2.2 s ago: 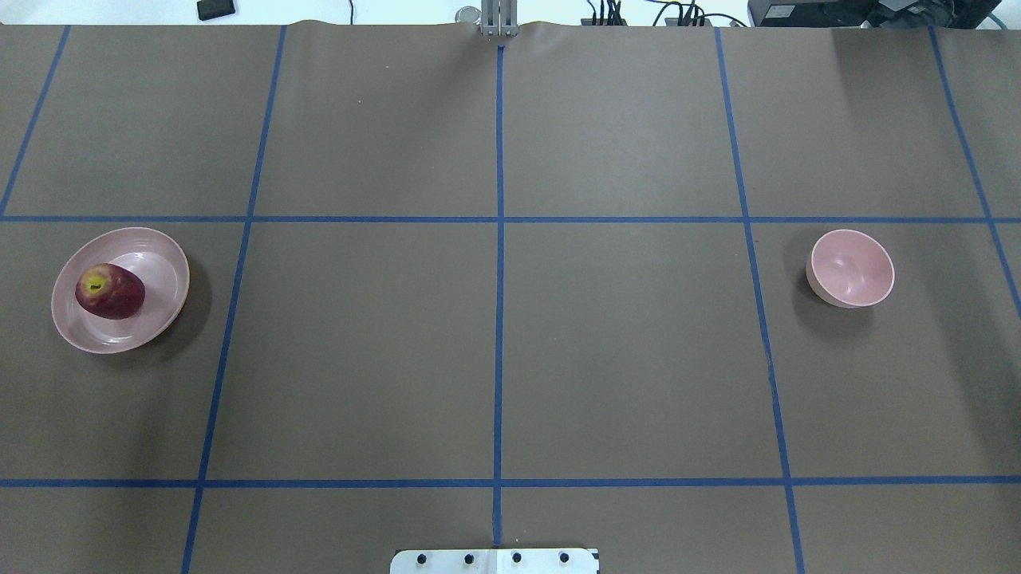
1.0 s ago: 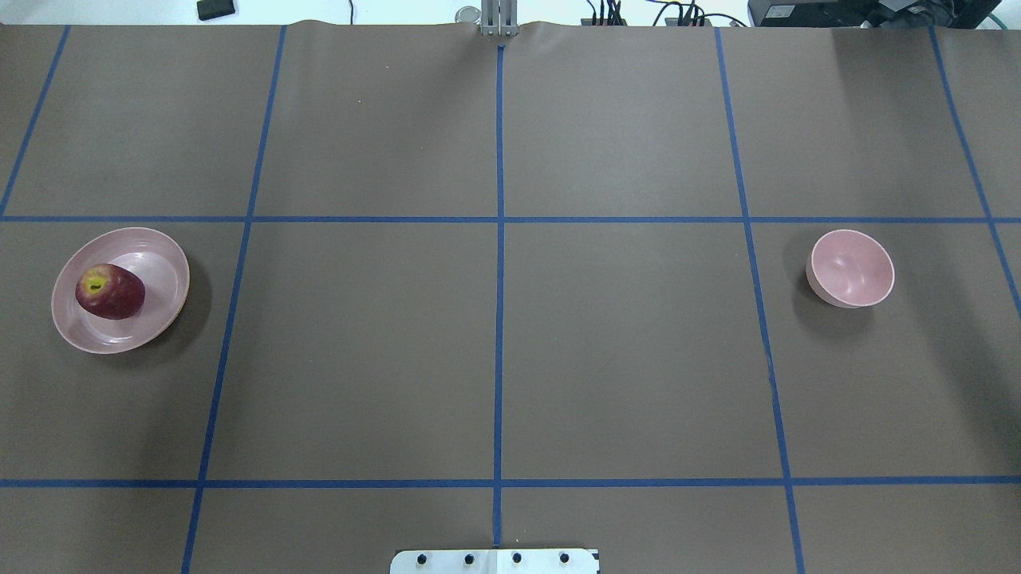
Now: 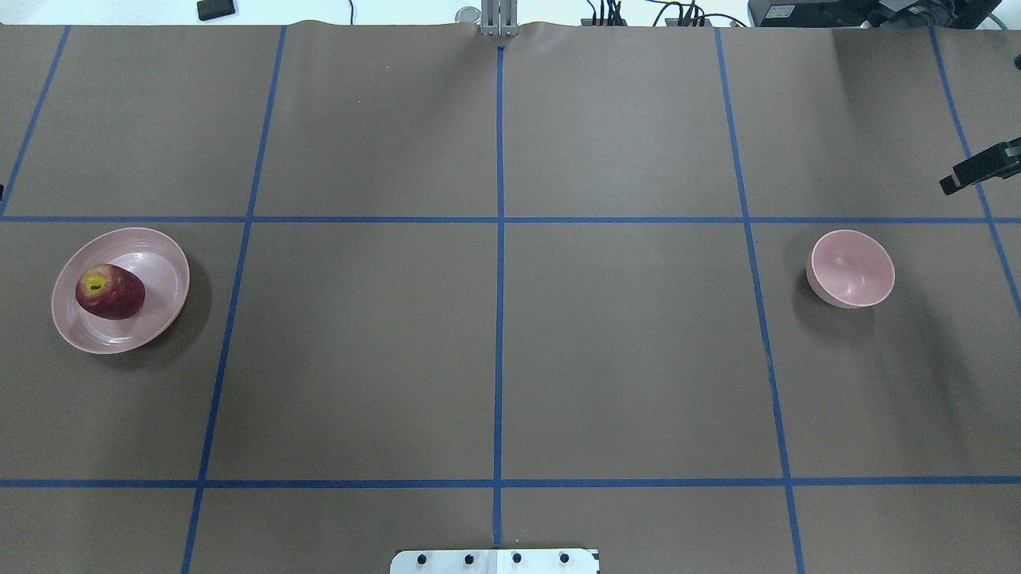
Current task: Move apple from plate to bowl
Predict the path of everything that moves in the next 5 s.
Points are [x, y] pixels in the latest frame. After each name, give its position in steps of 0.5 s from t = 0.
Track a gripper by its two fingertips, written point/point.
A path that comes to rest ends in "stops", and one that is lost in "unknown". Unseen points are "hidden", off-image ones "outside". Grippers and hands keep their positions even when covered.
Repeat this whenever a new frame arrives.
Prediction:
small pink bowl: [850, 268] [850, 268] [849, 268] [835, 273] [788, 234] [741, 196] [706, 164] [694, 156] [688, 157] [679, 162] [653, 172]
robot's left gripper: outside outside/[25, 192] outside/[27, 191] outside/[34, 190] [14, 215]/[81, 209] [41, 241]/[108, 238] [49, 250]/[113, 249] [58, 258]/[120, 256] [72, 269]/[133, 269] [82, 288]/[141, 289] [90, 292]/[142, 291]
robot's right gripper: [949, 186]/[1001, 171] [884, 229]/[931, 214] [856, 261]/[898, 245] [854, 262]/[866, 257] [816, 231]/[817, 231] [771, 194]/[773, 194] [738, 167]/[740, 167] [725, 160]/[727, 160] [719, 161]/[722, 161] [713, 164]/[715, 164] [696, 174]/[699, 175]

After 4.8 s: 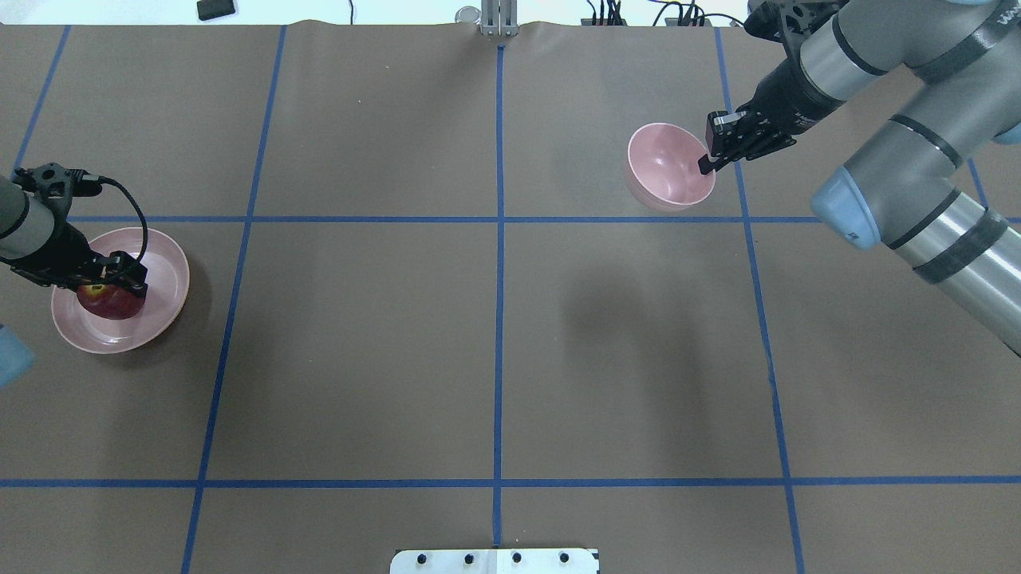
red apple: [110, 292] [116, 287] [148, 262] [191, 232] [206, 222] [211, 220] [292, 215] [411, 211] [447, 218] [472, 226] [493, 234]
small pink bowl: [670, 167] [628, 178] [572, 190] [518, 202] [504, 220] [499, 232] stops
robot's left gripper: [87, 291]/[142, 291] [89, 289]/[142, 288] [127, 258]/[185, 255] [170, 229]/[228, 224] [181, 222]/[241, 216] [184, 222]/[244, 215] [259, 219]/[318, 207] [380, 216]/[436, 201] [456, 218]/[508, 203] [463, 223]/[513, 209] [468, 237]/[516, 224]
robot's right gripper: [703, 170]/[705, 170] [672, 178]/[674, 179] [608, 189]/[610, 189] [555, 197]/[558, 197] [540, 219]/[542, 218] [528, 226]/[540, 224] [525, 193]/[578, 192] [604, 168]/[663, 171] [665, 182]/[725, 182] [681, 187]/[741, 186] [684, 188]/[744, 187]

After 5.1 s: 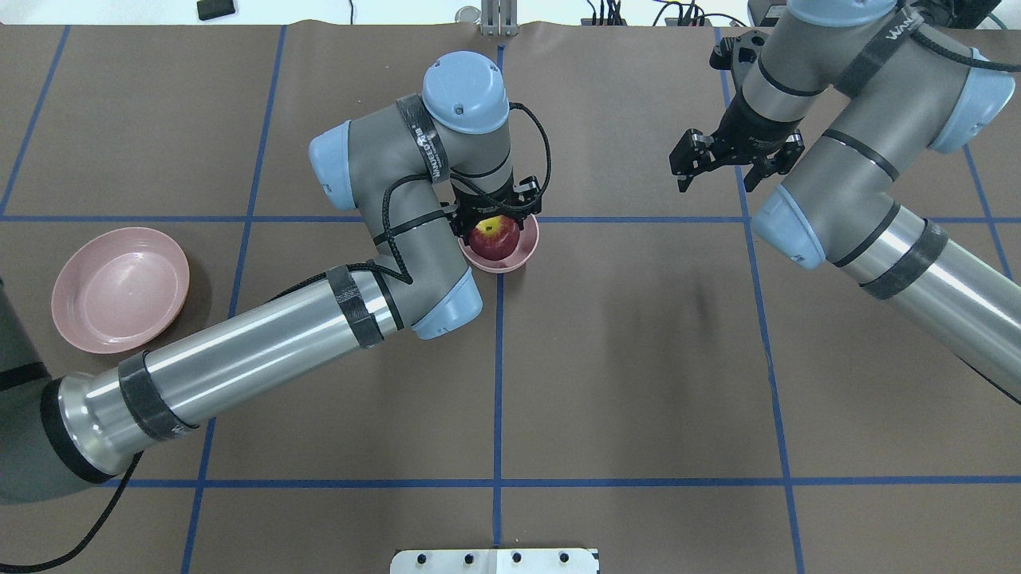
robot's left gripper: [467, 238]/[515, 225] [466, 237]/[521, 220] [435, 208]/[494, 191] [260, 160]/[326, 152] [11, 119]/[85, 121] outside outside outside outside outside outside
robot's right gripper: [683, 188]/[744, 187] [681, 188]/[742, 187] [710, 185]/[770, 182] [813, 170]/[873, 161] [919, 156]/[985, 152] outside outside outside outside stops

